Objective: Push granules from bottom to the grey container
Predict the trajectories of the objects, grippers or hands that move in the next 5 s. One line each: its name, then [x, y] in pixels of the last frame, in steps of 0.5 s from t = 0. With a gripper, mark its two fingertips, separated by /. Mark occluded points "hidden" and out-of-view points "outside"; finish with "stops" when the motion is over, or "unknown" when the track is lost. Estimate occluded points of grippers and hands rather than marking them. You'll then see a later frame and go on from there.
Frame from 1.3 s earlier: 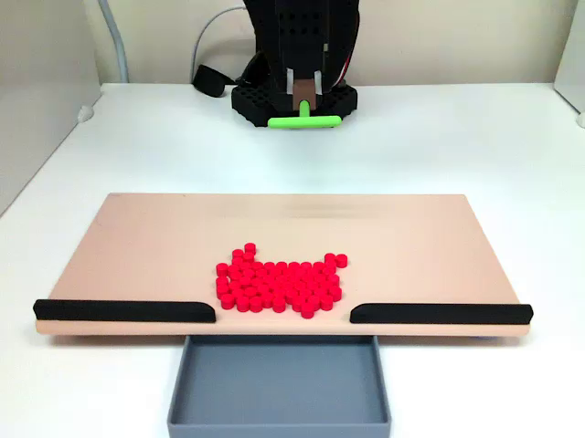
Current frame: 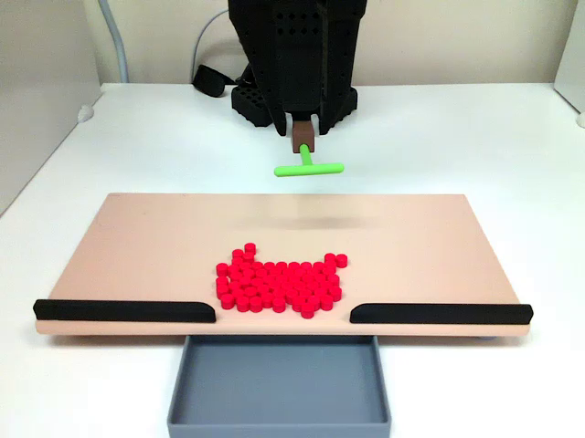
green T-shaped pusher with brown handle: [306, 152] [299, 152] [285, 152] [271, 151] [251, 151] [222, 153] [225, 169] [229, 184] [241, 196] [242, 205] [240, 220]
black robot gripper: [288, 134]/[317, 133] [282, 134]/[313, 134] [270, 134]/[299, 134] [256, 134]/[286, 134] [238, 133]/[268, 133] [210, 135]/[240, 135] [211, 150]/[240, 150] [212, 165]/[240, 164] [224, 175]/[250, 173] [224, 184]/[252, 182] [221, 198]/[251, 196]

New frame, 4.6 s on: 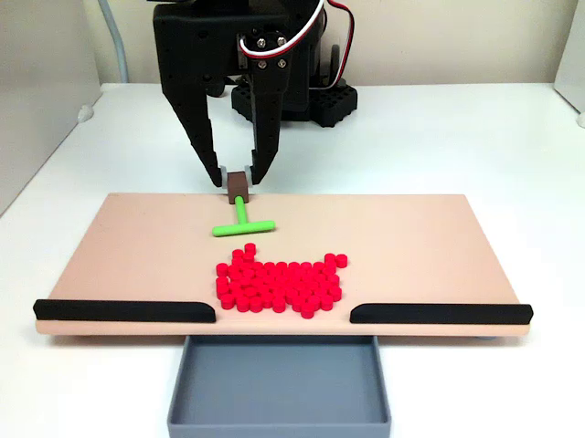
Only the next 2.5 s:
green T-shaped pusher with brown handle: [241, 207] [240, 223] [239, 239] [251, 232] [261, 154] [271, 109]
black robot gripper: [223, 186]/[251, 184] [221, 201]/[251, 199] [219, 215]/[250, 213] [229, 207]/[260, 205] [241, 135]/[271, 133] [257, 94]/[287, 94]

